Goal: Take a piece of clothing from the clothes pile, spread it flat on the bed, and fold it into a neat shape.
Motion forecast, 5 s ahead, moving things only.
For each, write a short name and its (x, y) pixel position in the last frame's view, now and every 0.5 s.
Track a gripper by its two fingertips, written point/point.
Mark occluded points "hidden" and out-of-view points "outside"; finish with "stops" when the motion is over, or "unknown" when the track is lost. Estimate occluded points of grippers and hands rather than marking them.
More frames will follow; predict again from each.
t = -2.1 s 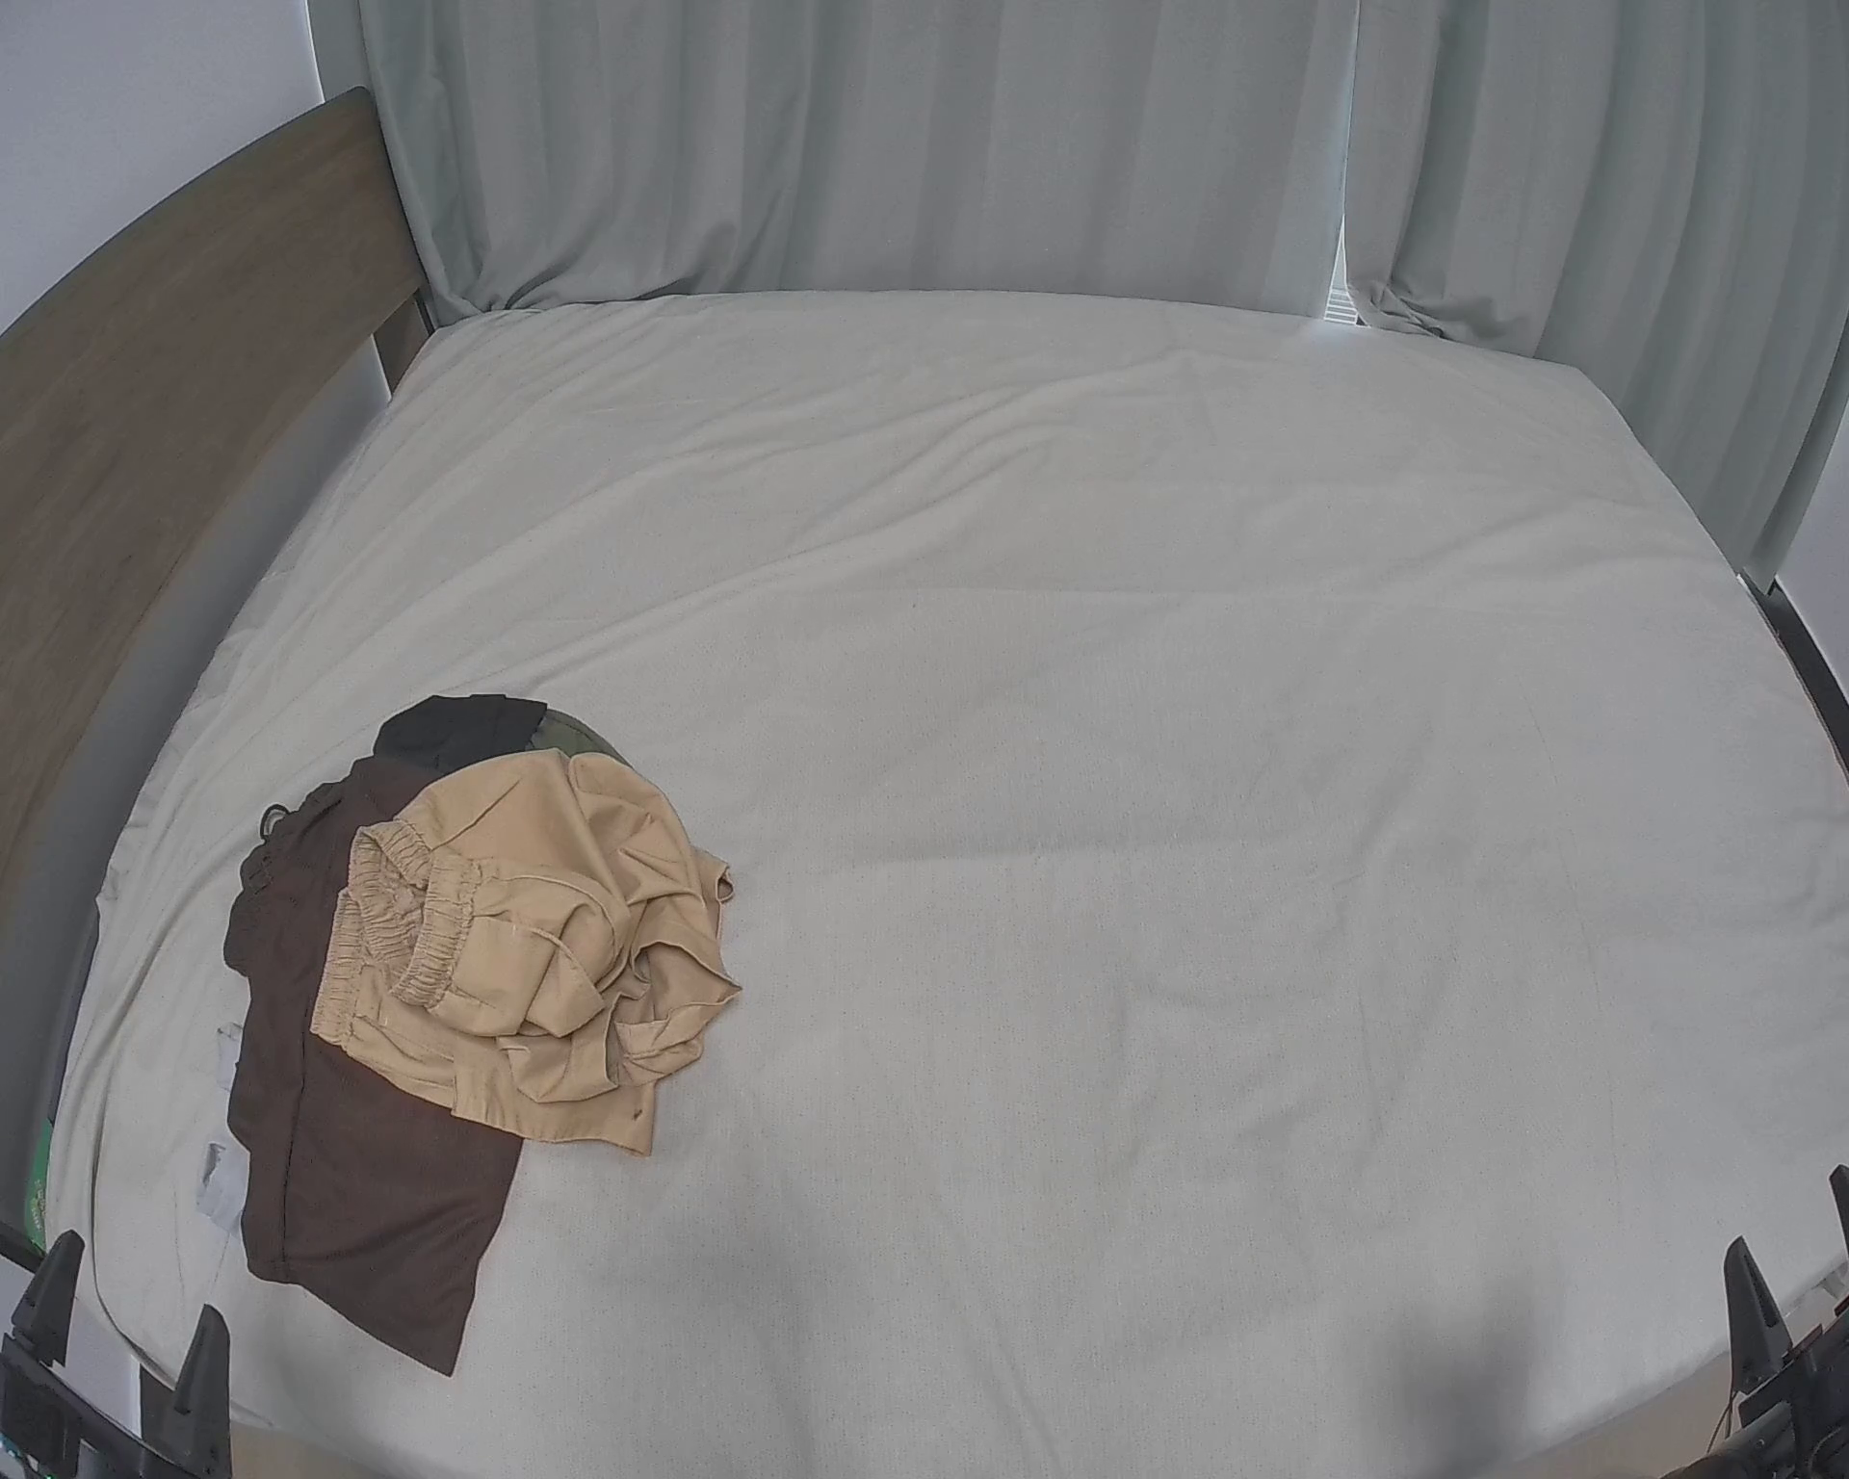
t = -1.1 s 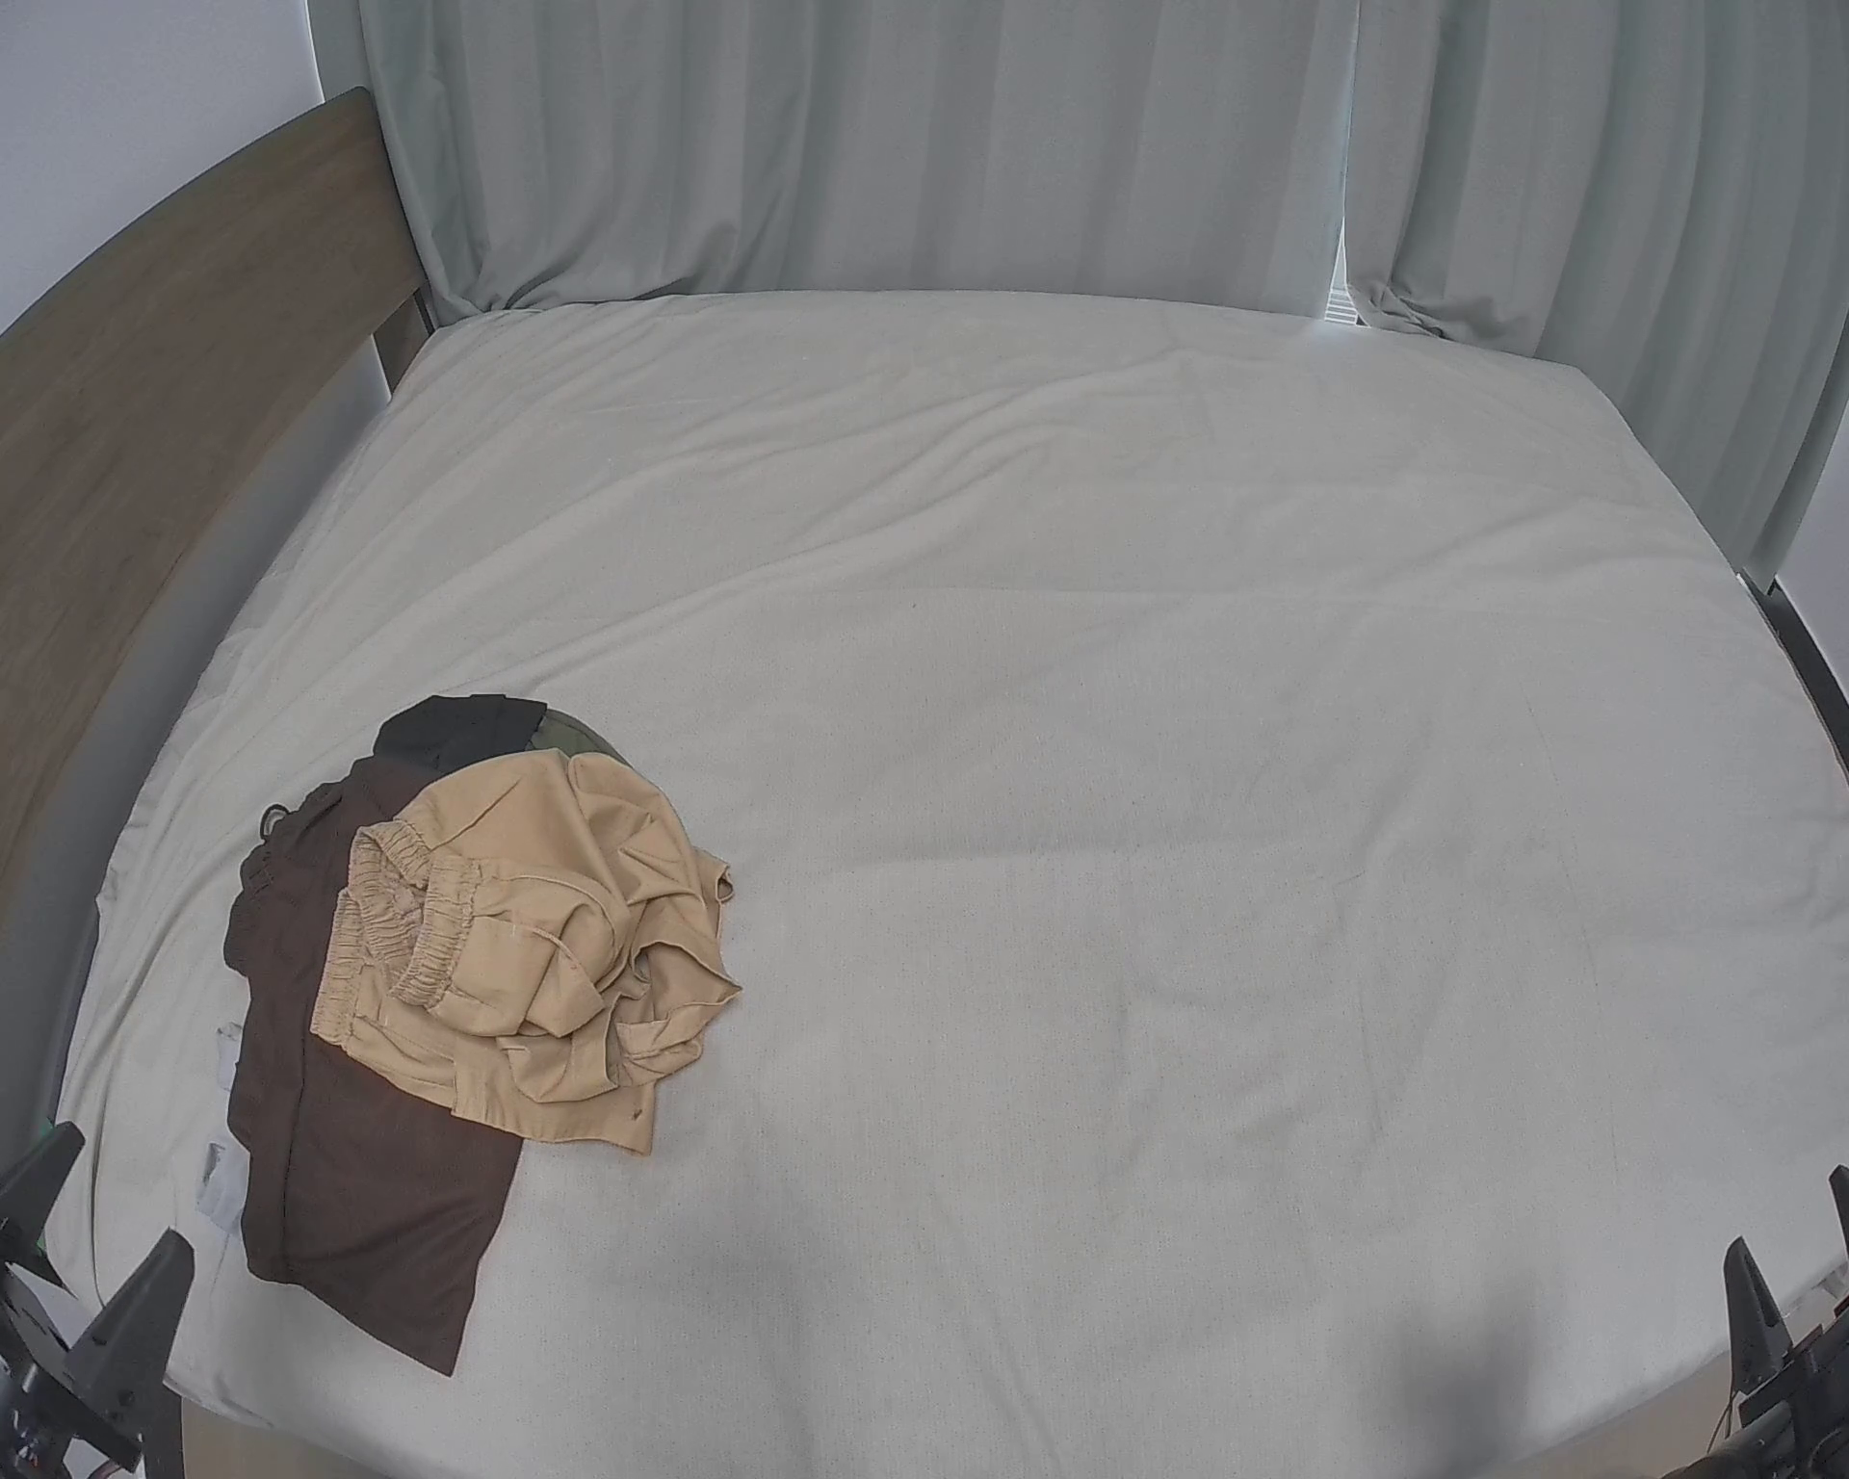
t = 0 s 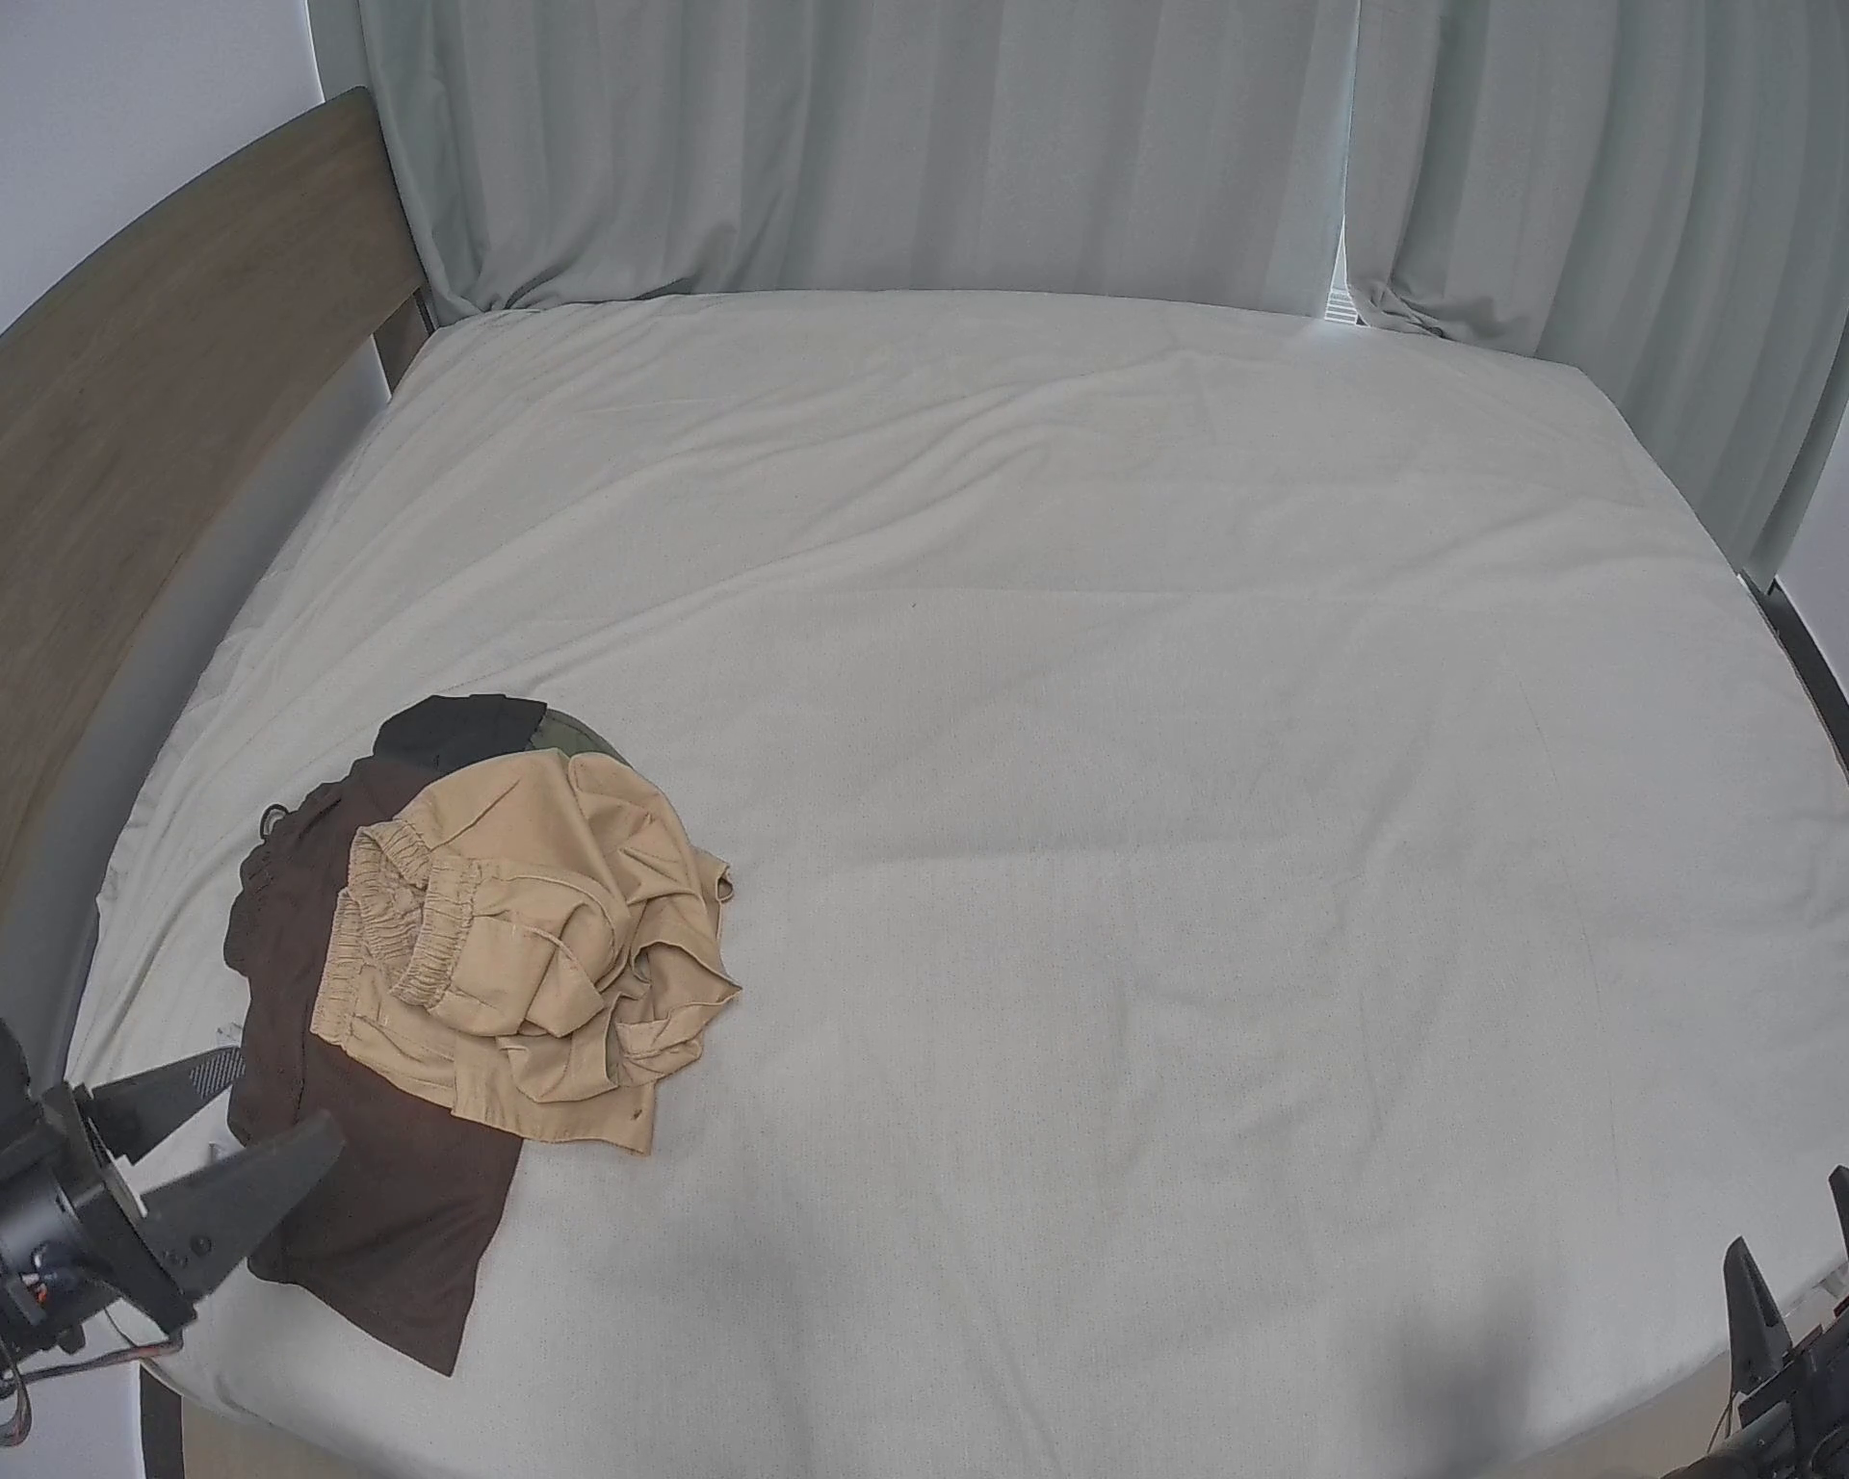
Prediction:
robot's left gripper: (235, 1054)/(319, 1128) (298, 973)/(368, 997) (308, 915)/(375, 911) (337, 875)/(405, 866) (371, 877)/(440, 866) (418, 893)/(484, 888) (474, 908)/(541, 911) (502, 903)/(563, 911) (529, 910)/(533, 910) (504, 886)/(508, 886) (481, 865)/(485, 866)

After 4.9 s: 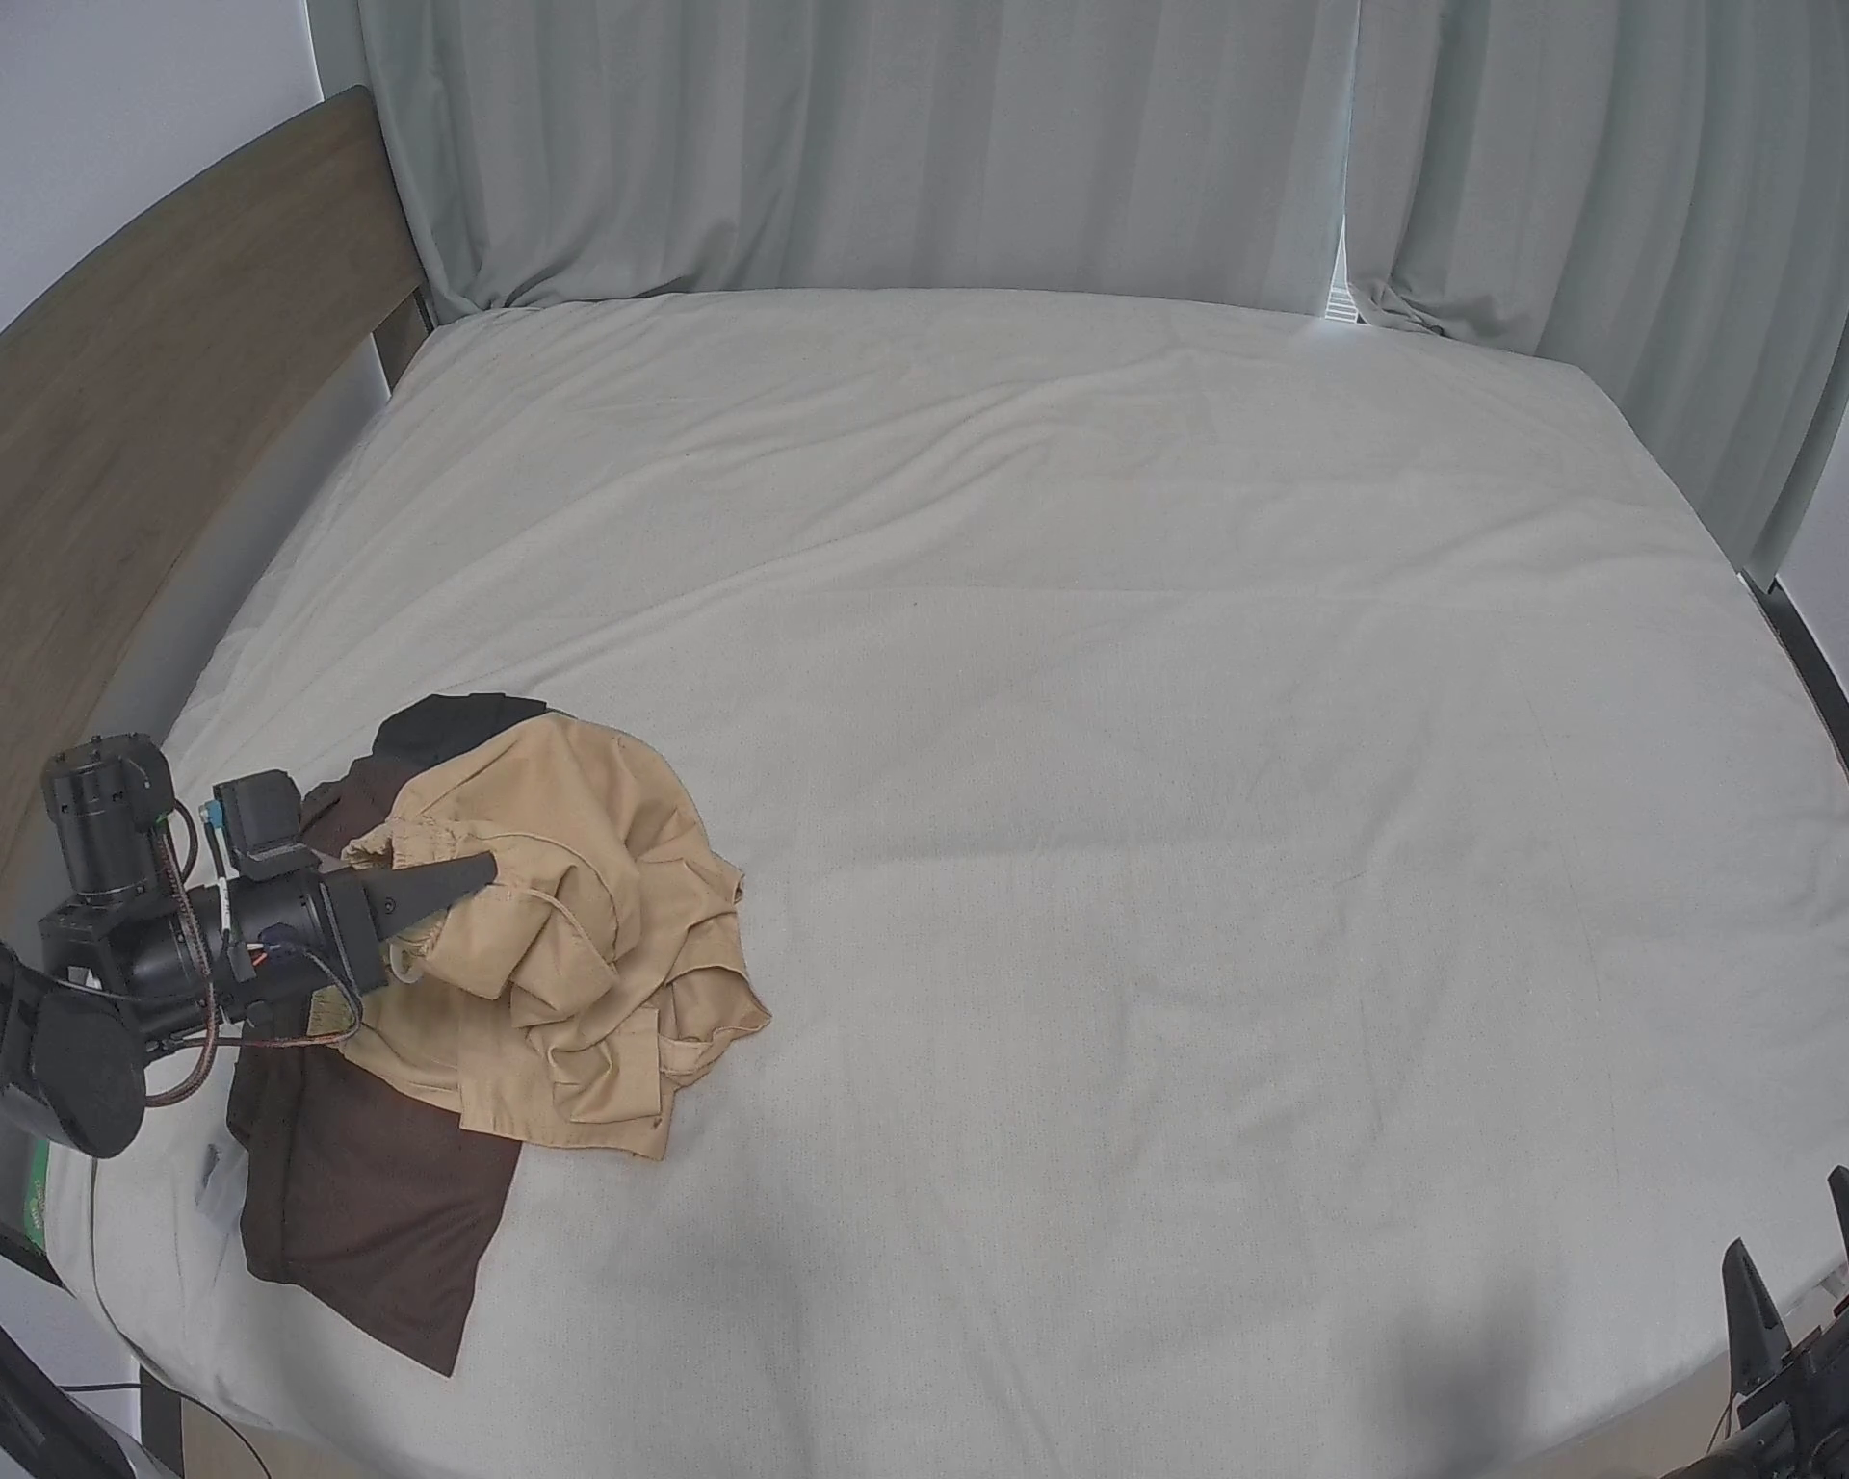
tan drawstring shorts: (546, 942) (561, 942) (603, 922) (665, 889) (726, 857) (808, 877) (904, 932) (1000, 988) (1081, 1000) (1247, 960) (1276, 958)
robot's left gripper: (482, 860)/(486, 861) (500, 854)/(504, 855) (546, 762)/(550, 759) (578, 656)/(582, 650) (616, 504)/(618, 492) (741, 421)/(741, 406) (995, 551)/(997, 537) (1221, 684)/(1227, 674) (1374, 682)/(1380, 672) (1515, 446)/(1518, 431) (1358, 552)/(1363, 539)

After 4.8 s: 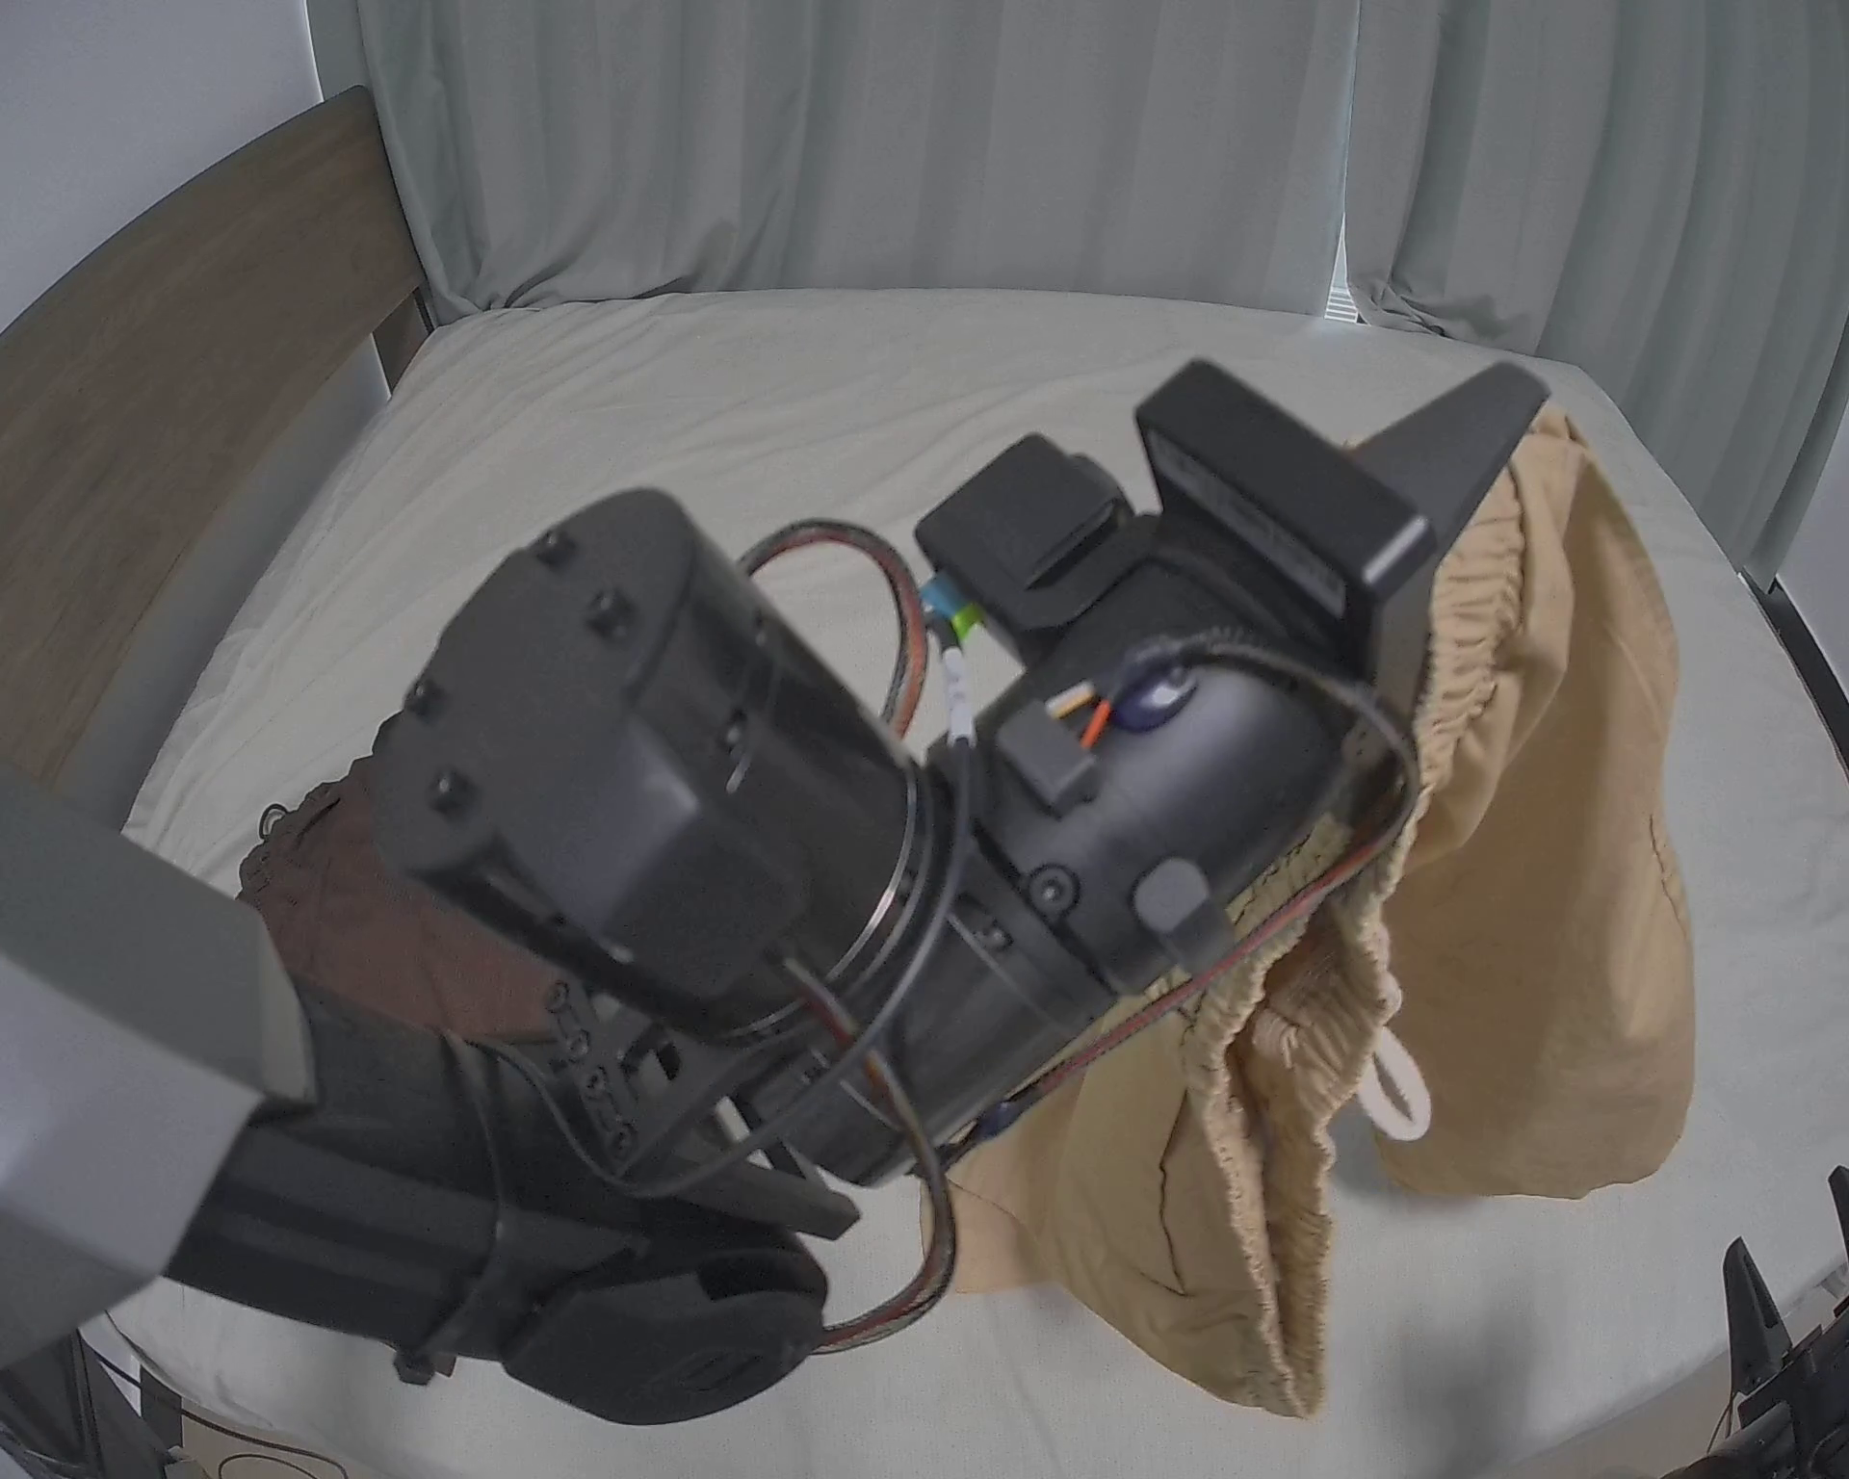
tan drawstring shorts: (1346, 936) (1170, 990) (1025, 1035) (1010, 1044) (1004, 1063) stops
robot's left gripper: (1525, 394)/(1528, 377) (1139, 703)/(1143, 696) (961, 729)/(964, 722) (839, 774)/(843, 768) (726, 839)/(731, 835) (688, 901)/(694, 898) (692, 903)/(698, 900) (693, 903)/(699, 900) (700, 900)/(706, 898) (719, 906)/(725, 904) (716, 894)/(722, 892)
robot's right gripper: (1744, 1233)/(1839, 1166) (1744, 1233)/(1839, 1166) (1744, 1233)/(1839, 1166) (1744, 1233)/(1839, 1166) (1743, 1234)/(1839, 1166) (1743, 1234)/(1839, 1165) (1742, 1235)/(1838, 1166) (1821, 1169)/outside outside (1683, 1084)/(1719, 944) (1629, 974)/(1643, 903)

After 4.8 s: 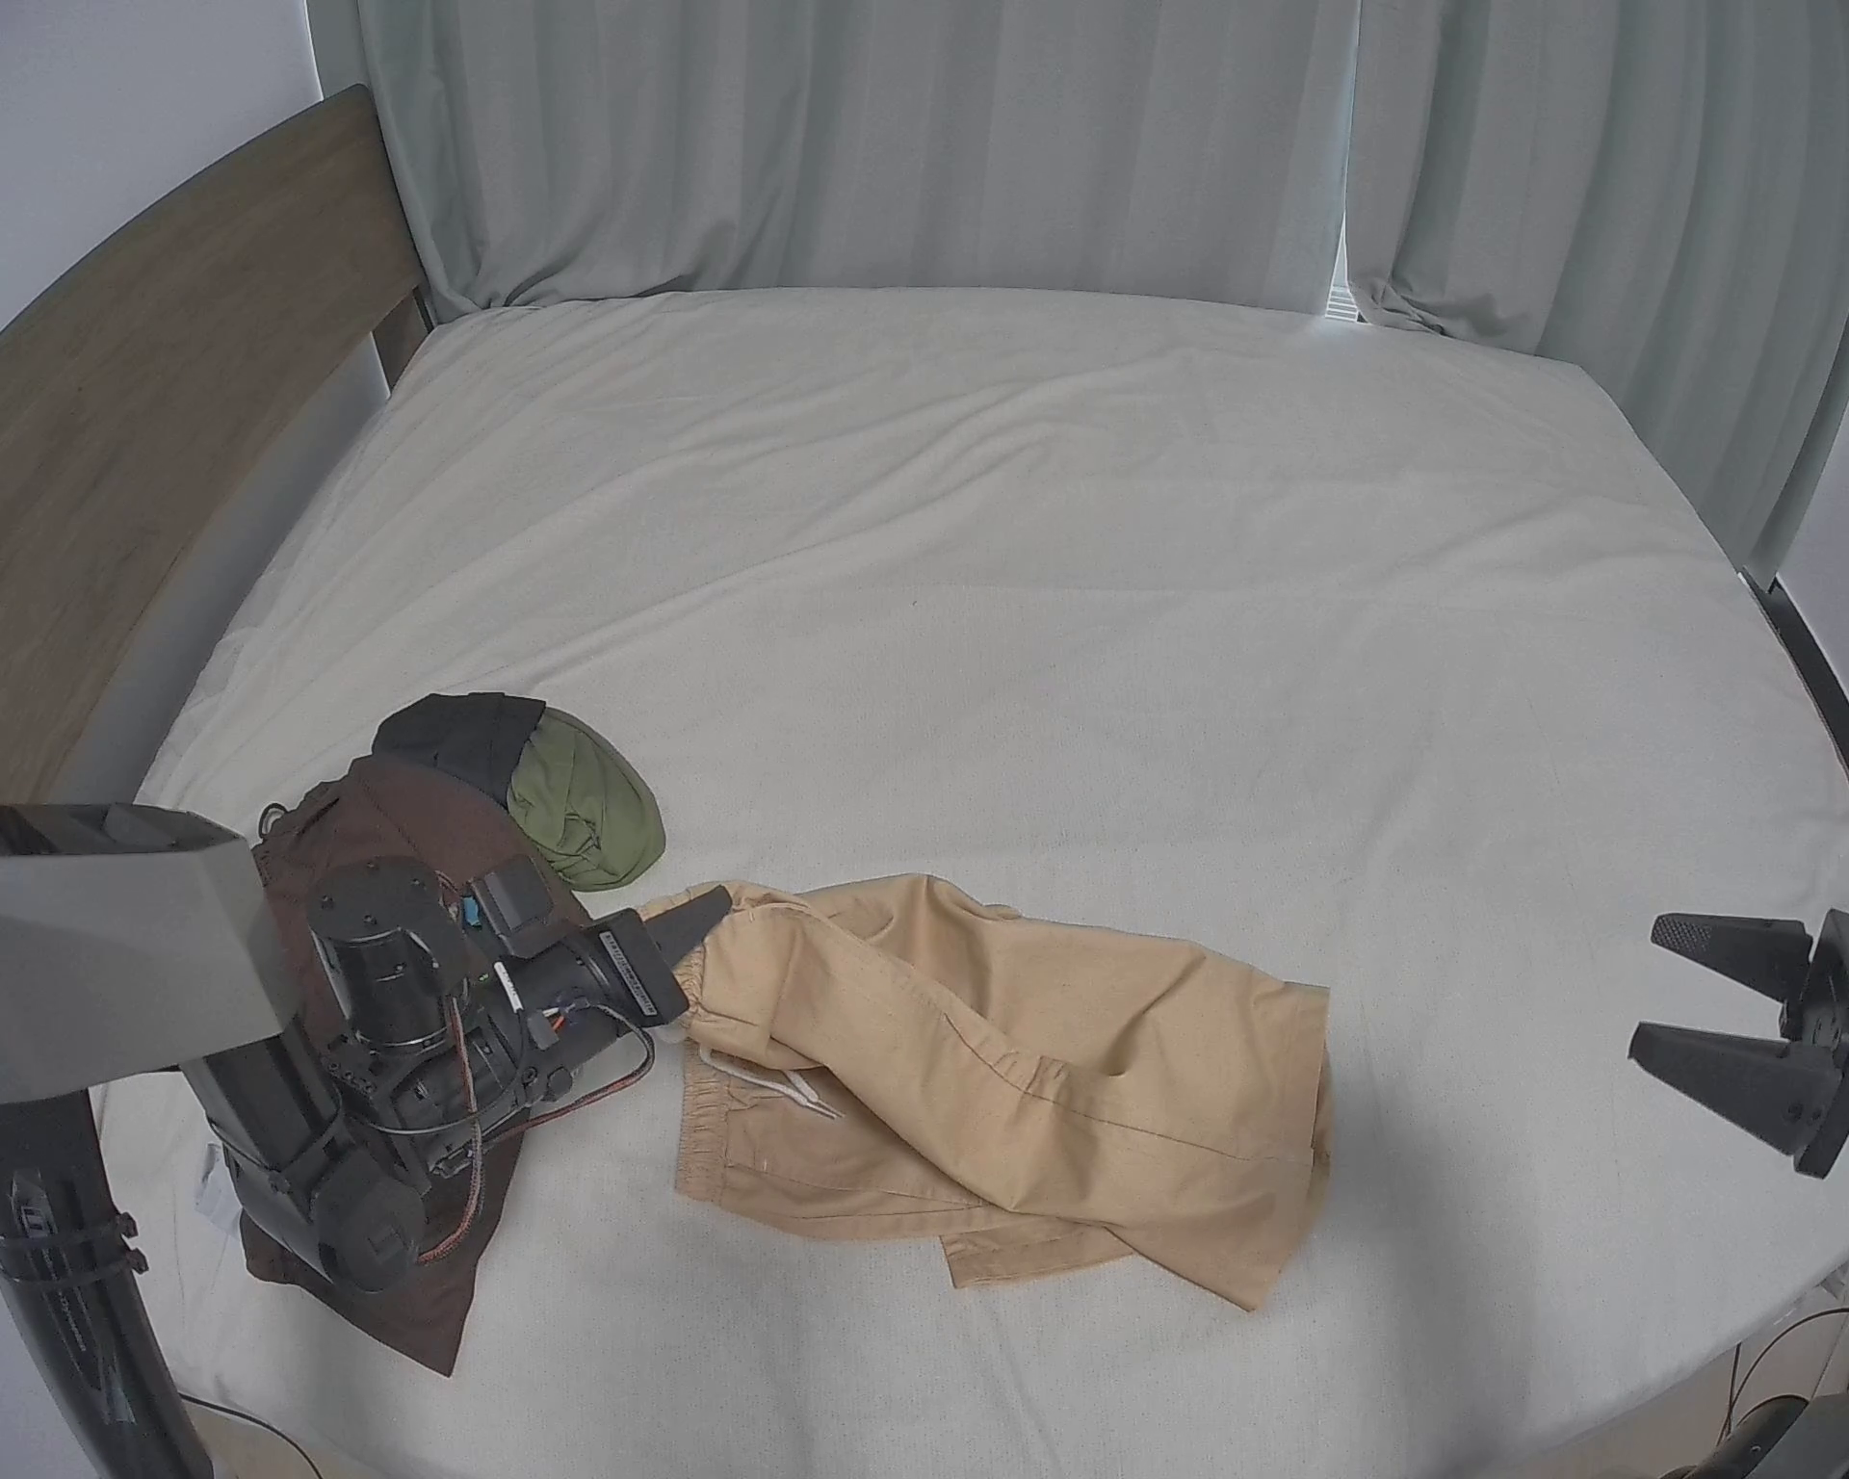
robot's right gripper: (1644, 1024)/(1666, 917) (1556, 973)/(1584, 923) (1453, 1049)/(1496, 1028) (1400, 1069)/(1452, 1050) (1331, 1090)/(1389, 1087) (1292, 1103)/(1354, 1103) (1262, 1153)/(1332, 1163) (1236, 1142)/(1304, 1166) (1220, 1113)/(1283, 1139) (1269, 1120)/(1272, 1121) (1362, 1036)/(1363, 1038)

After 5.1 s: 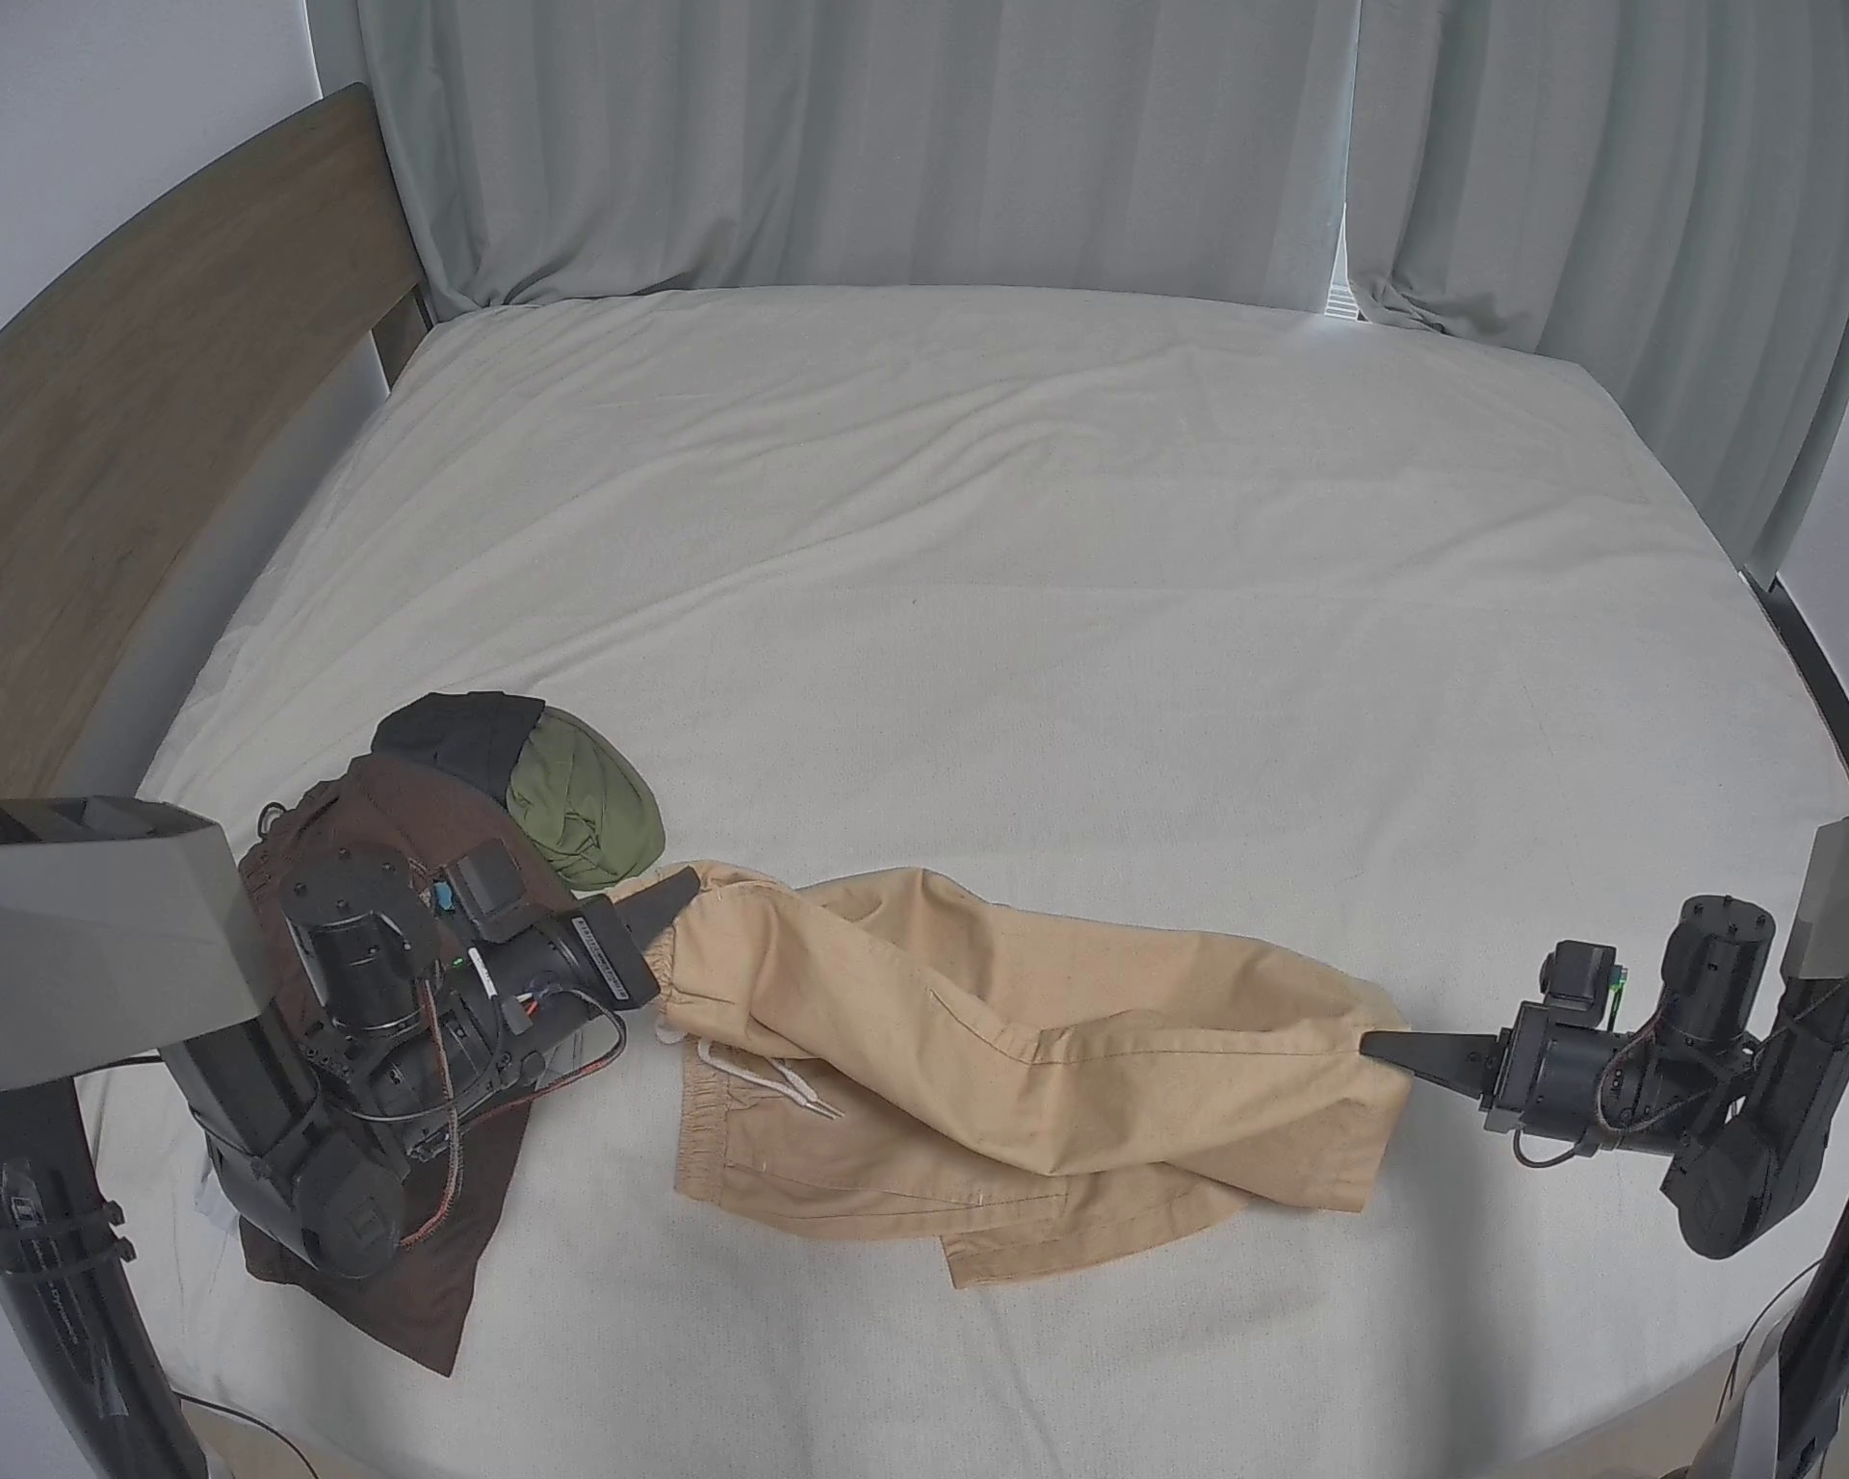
tan drawstring shorts: (1014, 1063) (1005, 1069) (1003, 1071) (1003, 1071) (1003, 1069) (1005, 1063) (1001, 1048) (994, 1029) (996, 1001) (998, 975) (1003, 955)
robot's left gripper: (685, 878)/(691, 876) (683, 876)/(689, 874) (684, 873)/(691, 872) (685, 872)/(691, 871) (684, 873)/(690, 872) (692, 859)/(698, 858) (679, 818)/(685, 818) (660, 771)/(667, 772) (644, 734)/(650, 735) (628, 710)/(634, 711) (622, 699)/(628, 700)
robot's right gripper: (1369, 1036)/(1369, 1037) (1296, 1114)/(1313, 1118) (1236, 1155)/(1277, 1150) (1209, 1166)/(1250, 1156) (1226, 1145)/(1232, 1144) (1239, 1117)/(1242, 1116) (1269, 1064)/(1271, 1062) (1297, 1002)/(1299, 1000) (1327, 937)/(1328, 935) (1380, 848)/(1382, 847) (1413, 798)/(1414, 797)

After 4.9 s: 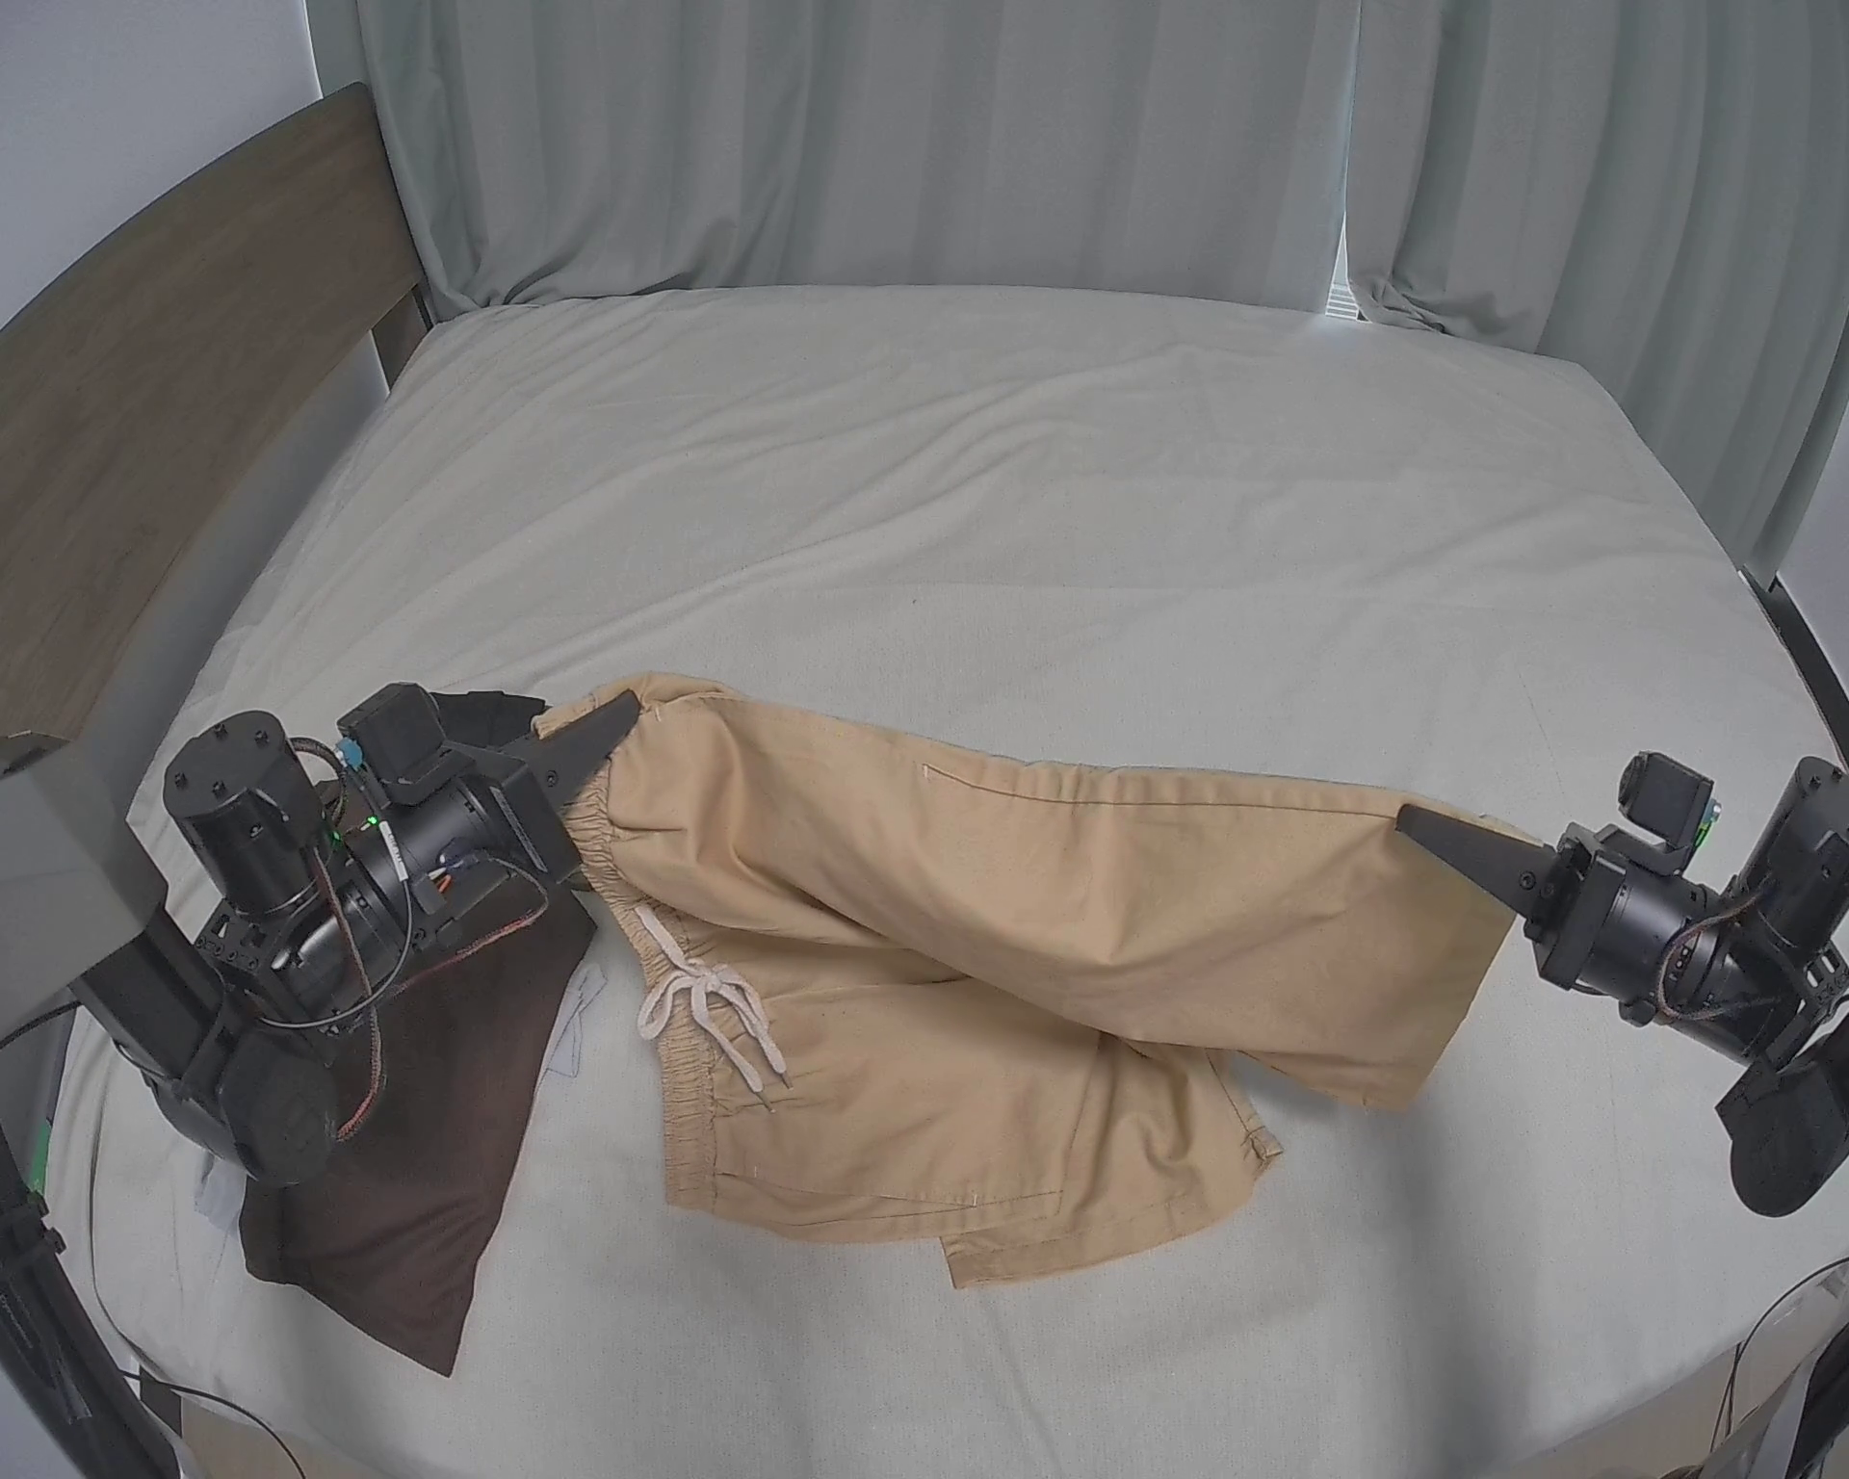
tan drawstring shorts: (1003, 959) (1003, 939) (1003, 924) (1003, 919) (998, 919) (990, 919) (983, 907) (975, 890) (968, 884) stops
robot's left gripper: (622, 700)/(628, 700) (617, 680)/(624, 681) (595, 670)/(601, 671) (582, 667)/(588, 667) (573, 671)/(579, 671) (583, 690)/(589, 690) (588, 677)/(593, 677) (589, 651)/(595, 651) (602, 647)/(608, 646) (616, 625)/(622, 624) (626, 630)/(631, 629)
robot's right gripper: (1409, 808)/(1410, 807) (1430, 752)/(1431, 751) (1447, 727)/(1448, 727) (1460, 714)/(1461, 714) (1470, 707)/(1471, 708) (1449, 685)/(1451, 686) (1430, 638)/(1431, 638) (1399, 608)/(1401, 609) (1369, 597)/(1370, 598) (1340, 602)/(1343, 603) (1321, 581)/(1323, 582)

